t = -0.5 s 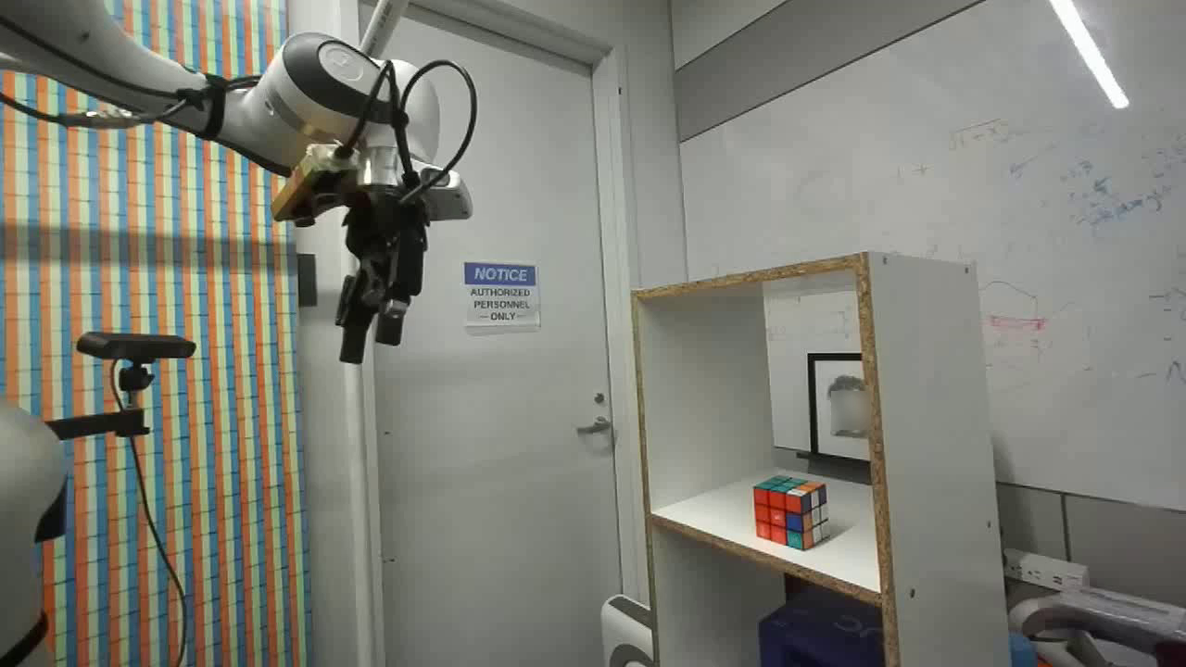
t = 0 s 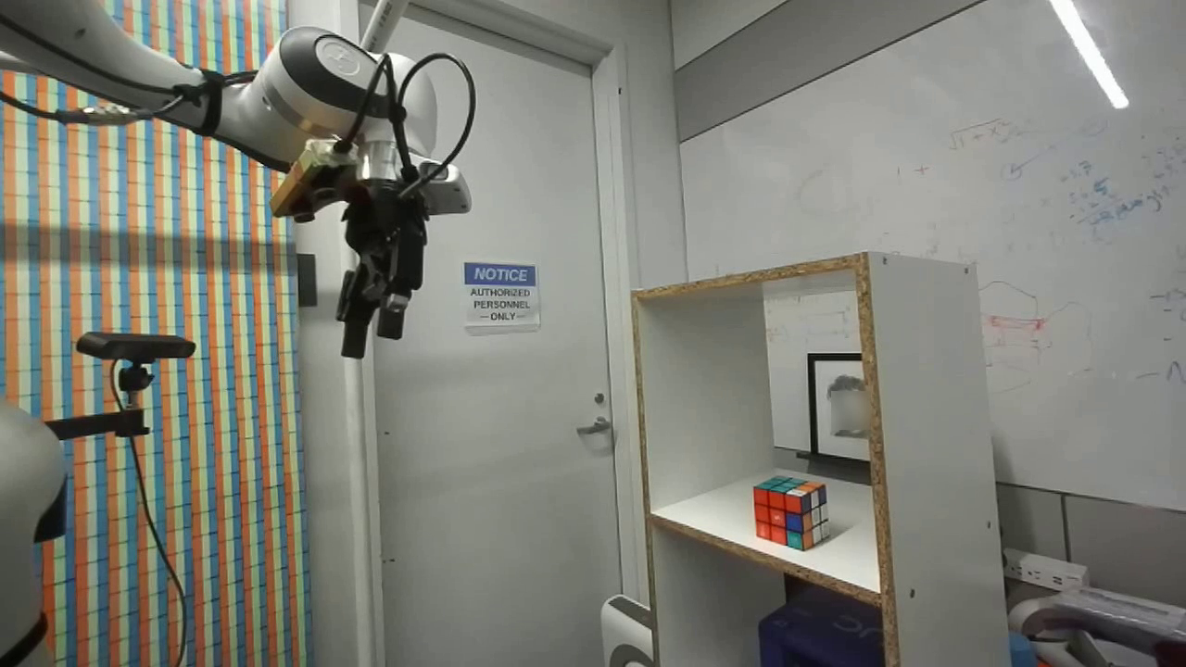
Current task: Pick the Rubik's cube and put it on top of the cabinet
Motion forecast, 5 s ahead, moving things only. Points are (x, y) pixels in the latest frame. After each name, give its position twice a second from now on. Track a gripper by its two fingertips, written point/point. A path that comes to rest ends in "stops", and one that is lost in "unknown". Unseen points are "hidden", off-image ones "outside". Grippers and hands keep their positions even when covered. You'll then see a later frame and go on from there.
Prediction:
Rubik's cube: (789, 511) (789, 511) (789, 511) (789, 511) (789, 511) (789, 511) (794, 512) (791, 514) (755, 515) (703, 451) (632, 313)
gripper: (394, 335)/(359, 355) (394, 336)/(359, 355) (469, 359)/(433, 372) (603, 386)/(558, 389) (708, 440)/(651, 436) (771, 490)/(709, 478) (815, 517)/(752, 499) (821, 517)/(778, 504) (808, 527)/(766, 510) (699, 485)/(665, 470) (637, 317)/(612, 317)

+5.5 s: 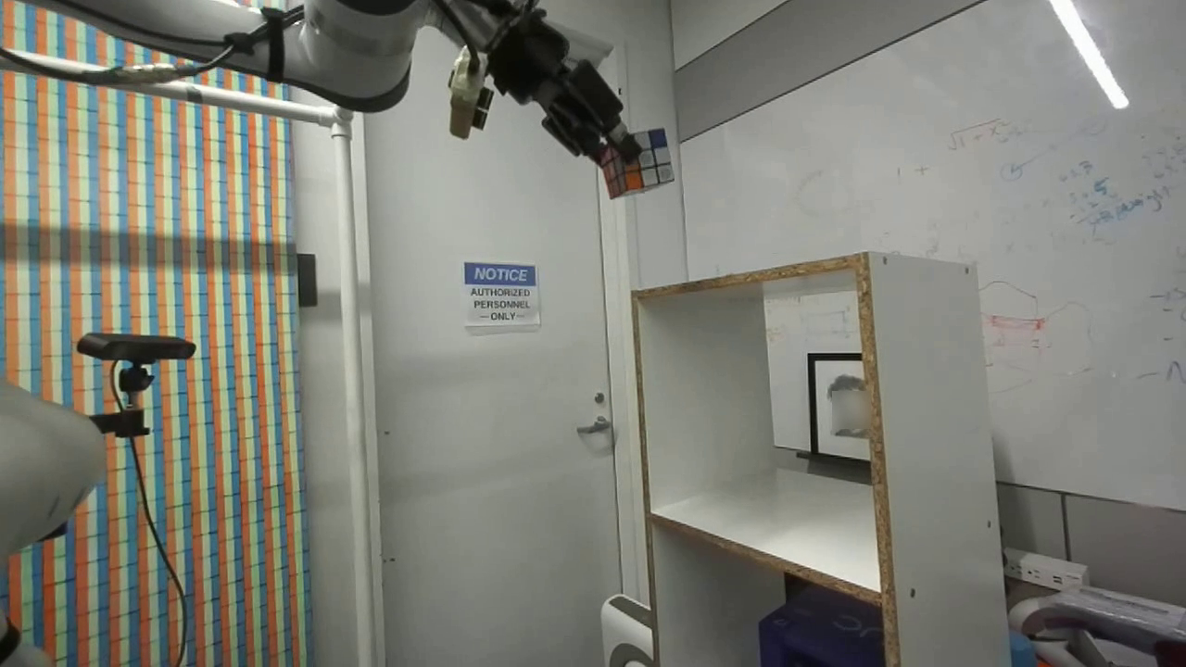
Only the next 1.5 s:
Rubik's cube: (636, 163) (750, 187) (759, 213) (761, 240)
gripper: (639, 157)/(622, 171) (752, 180)/(733, 192) (782, 210)/(764, 218) (750, 213)/(732, 229)

